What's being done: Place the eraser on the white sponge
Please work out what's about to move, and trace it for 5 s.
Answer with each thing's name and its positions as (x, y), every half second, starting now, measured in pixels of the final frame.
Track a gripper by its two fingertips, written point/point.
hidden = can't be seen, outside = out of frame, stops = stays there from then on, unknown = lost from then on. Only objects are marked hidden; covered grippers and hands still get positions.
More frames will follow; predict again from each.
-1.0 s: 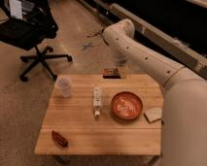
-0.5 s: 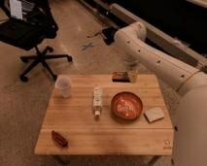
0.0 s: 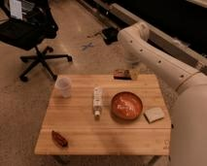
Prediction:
black rectangular eraser: (123, 75) (124, 74) (132, 78) (141, 82) (147, 87) (152, 94) (158, 100) (163, 106) (168, 113) (166, 113) (165, 112)
robot's right gripper: (132, 80)/(126, 67) (133, 79)/(130, 71) (140, 78)/(139, 77) (148, 83)/(147, 82) (157, 88)/(156, 87) (167, 96)/(167, 95) (175, 107)/(174, 106) (177, 112)/(176, 111) (173, 111)/(172, 109) (174, 112)/(170, 107) (174, 112)/(170, 106)

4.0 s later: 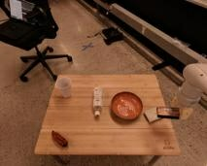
black rectangular eraser: (168, 113) (166, 113) (165, 112) (163, 112) (161, 112) (159, 112) (157, 112) (156, 112) (154, 112) (152, 111) (152, 111)
robot's right gripper: (173, 111)/(172, 109) (174, 112)/(170, 107) (174, 112)/(170, 106) (174, 111)/(169, 105) (173, 111)/(169, 105) (173, 109)/(169, 104) (166, 111)/(165, 110) (160, 113)/(159, 112) (158, 110)/(157, 109) (157, 110)/(155, 108) (158, 112)/(154, 106)

